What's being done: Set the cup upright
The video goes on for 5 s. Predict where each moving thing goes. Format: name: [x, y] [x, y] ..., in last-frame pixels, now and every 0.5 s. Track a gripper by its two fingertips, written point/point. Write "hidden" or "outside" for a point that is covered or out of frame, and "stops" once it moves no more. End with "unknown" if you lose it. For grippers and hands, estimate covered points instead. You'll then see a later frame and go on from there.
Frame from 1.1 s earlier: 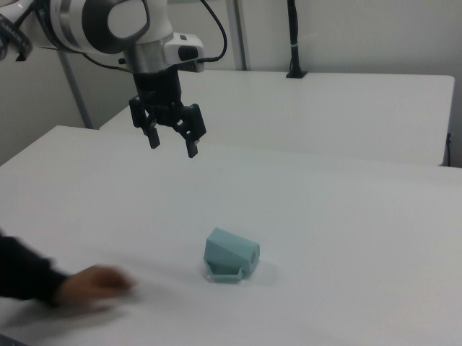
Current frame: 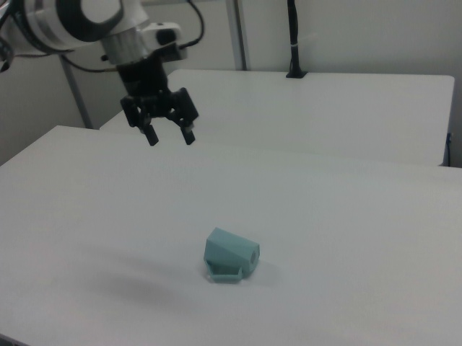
teal hexagonal mug: [231, 254] [231, 254] [231, 254] [231, 254] [231, 254] [231, 254] [230, 251] [228, 240] [226, 229] [215, 218] [188, 206]
gripper: [189, 141]/[156, 142] [172, 153]/[154, 166] [169, 176]/[158, 196] [198, 208]/[185, 228] [211, 216]/[200, 238] [218, 225]/[210, 246] [230, 231]/[224, 247] [231, 239]/[230, 241] [231, 235]/[230, 237] [221, 202]/[219, 204] [191, 200]/[190, 200]

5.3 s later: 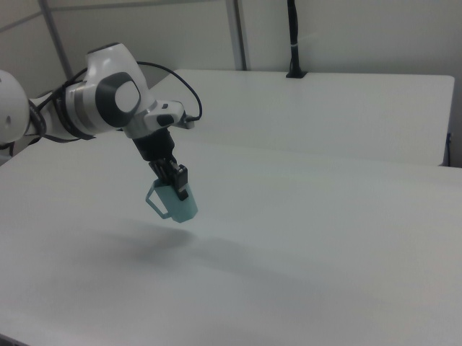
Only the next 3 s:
teal hexagonal mug: [174, 200] [173, 207] [171, 213] stops
gripper: [184, 198]/[182, 197] [179, 209]/[178, 208] [181, 217]/[179, 216] [184, 223]/[177, 218] [190, 207]/[170, 193] [192, 151]/[169, 137] [205, 142]/[171, 131]

